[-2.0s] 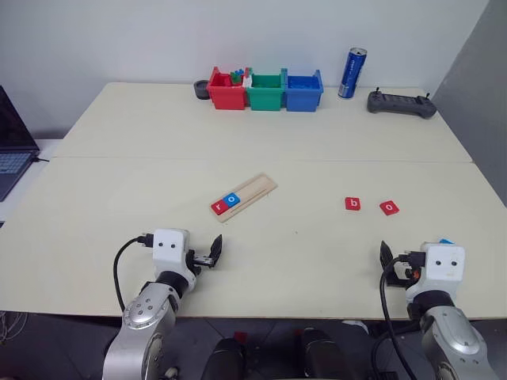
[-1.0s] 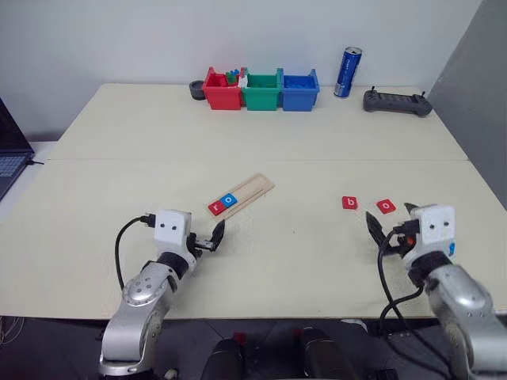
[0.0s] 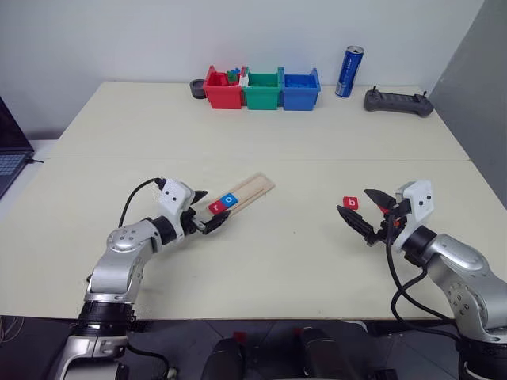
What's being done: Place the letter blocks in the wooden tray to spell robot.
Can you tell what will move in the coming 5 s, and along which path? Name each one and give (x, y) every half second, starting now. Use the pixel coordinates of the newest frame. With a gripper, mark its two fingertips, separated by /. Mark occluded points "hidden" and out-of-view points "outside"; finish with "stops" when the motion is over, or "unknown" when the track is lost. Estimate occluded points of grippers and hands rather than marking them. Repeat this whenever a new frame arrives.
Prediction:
wooden tray: (242, 197) (242, 197) (242, 197) (243, 197) (255, 204) (276, 219) (287, 224) (295, 227) stops
red letter r block: (218, 207) (218, 207) (218, 207) (220, 207) (231, 212) (248, 221) (258, 222) (266, 224) stops
blue letter o block: (230, 199) (230, 199) (230, 199) (231, 199) (243, 205) (263, 218) (274, 221) (281, 224) stops
left gripper: (208, 192)/(231, 211) (213, 194)/(234, 212) (217, 196)/(236, 214) (219, 197)/(237, 216) (229, 202)/(243, 223) (249, 210)/(257, 236) (261, 212)/(265, 239) (270, 213)/(272, 240) (272, 211)/(273, 241) (265, 201)/(268, 231) (265, 195)/(267, 226)
right gripper: (337, 206)/(364, 190) (339, 206)/(367, 190) (342, 206)/(371, 191) (343, 205)/(373, 190) (344, 205)/(374, 189) (346, 207)/(374, 189) (346, 212)/(374, 194) (345, 215)/(373, 196) (341, 215)/(369, 197) (337, 218)/(364, 197) (326, 241)/(343, 205)

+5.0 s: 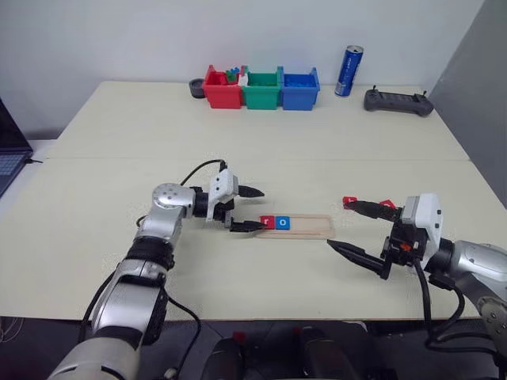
red letter b block: (351, 203) (351, 203) (351, 203) (351, 203) (351, 203) (351, 203) (351, 203) (354, 203) (360, 216) (363, 232) (360, 240)
left gripper: (265, 195)/(267, 226) (254, 204)/(265, 234) (247, 211)/(268, 237) (242, 224)/(265, 248) (251, 216)/(273, 246) (242, 218)/(266, 245) (230, 220)/(255, 246) (231, 221)/(256, 249) (233, 222)/(258, 251) (234, 227)/(259, 259) (237, 236)/(261, 271)
right gripper: (326, 241)/(343, 205) (342, 219)/(371, 202) (353, 213)/(390, 203) (344, 211)/(382, 201) (337, 203)/(374, 194) (333, 202)/(369, 195) (330, 203)/(366, 196) (343, 204)/(364, 201) (352, 218)/(370, 215) (352, 234)/(375, 230) (346, 241)/(377, 236)

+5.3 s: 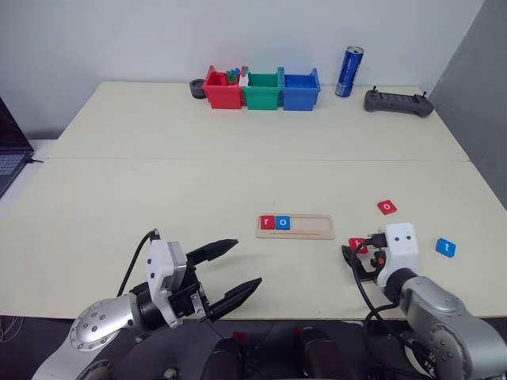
red letter b block: (358, 245) (358, 245) (358, 245) (358, 245) (354, 242) (325, 226) (307, 220) (302, 220) (301, 220) stops
left gripper: (238, 241)/(262, 279) (237, 246)/(256, 286) (234, 247)/(249, 289) (234, 246)/(246, 289) (235, 243)/(248, 285) (226, 239)/(241, 279) (221, 238)/(237, 277) stops
right gripper: (342, 245)/(379, 239) (347, 250)/(372, 232) (350, 257)/(363, 230) (353, 258)/(357, 234) (352, 251)/(356, 234) (324, 234)/(327, 218) (308, 229)/(309, 212) (302, 226)/(302, 211) (299, 218)/(299, 207) (296, 210)/(297, 203) (294, 204)/(294, 200)

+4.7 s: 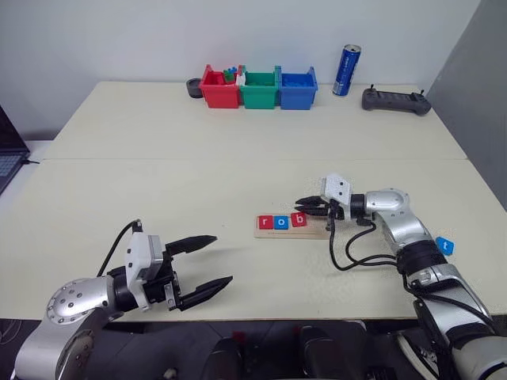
left gripper: (218, 237)/(233, 276) (218, 241)/(233, 280) (218, 239)/(233, 279) (218, 237)/(234, 277) (218, 236)/(234, 275) (218, 234)/(234, 273) (218, 233)/(234, 272) (217, 235)/(233, 273) (221, 235)/(237, 273) (242, 230)/(257, 270) (250, 227)/(264, 264)
right gripper: (295, 208)/(295, 202) (293, 201)/(293, 199) (294, 205)/(294, 203) (295, 210)/(295, 208) (294, 211)/(294, 209) (291, 210)/(291, 208) (288, 209)/(288, 208) (286, 208)/(286, 206) (303, 196)/(307, 193) (370, 200)/(398, 190) (371, 203)/(406, 198)

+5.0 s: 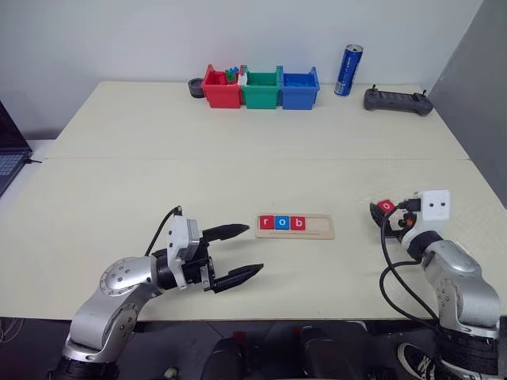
red letter o block: (386, 206) (386, 206) (387, 206) (381, 215) (361, 237) (358, 240) (359, 240) (359, 241) (359, 241) (344, 229) (322, 217)
left gripper: (250, 227)/(264, 264) (253, 226)/(267, 264) (251, 229)/(265, 267) (250, 229)/(264, 267) (249, 228)/(264, 266) (250, 230)/(264, 269) (251, 233)/(264, 273) (253, 237)/(265, 279) (255, 237)/(266, 279) (254, 236)/(266, 278) (251, 235)/(263, 277)
right gripper: (371, 203)/(406, 198) (370, 207)/(402, 199) (375, 204)/(396, 203) (372, 215)/(391, 212) (353, 238)/(371, 235) (350, 245)/(364, 232) (352, 250)/(360, 226) (353, 256)/(356, 222) (353, 250)/(355, 227) (341, 238)/(343, 221) (319, 226)/(321, 209)

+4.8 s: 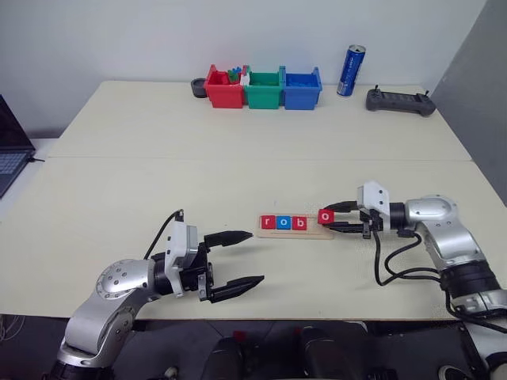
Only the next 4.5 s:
red letter o block: (326, 216) (318, 218) (316, 222) stops
left gripper: (253, 234)/(265, 276) (248, 236)/(261, 277) (246, 234)/(260, 275) (246, 234)/(260, 275) stops
right gripper: (322, 226)/(324, 208) (314, 226)/(316, 209) (312, 230)/(314, 213) (316, 227)/(318, 196) (318, 224)/(319, 208) (320, 222)/(320, 220) (322, 220)/(322, 218) (323, 220)/(323, 218) (323, 220)/(323, 219) (333, 220)/(333, 218)

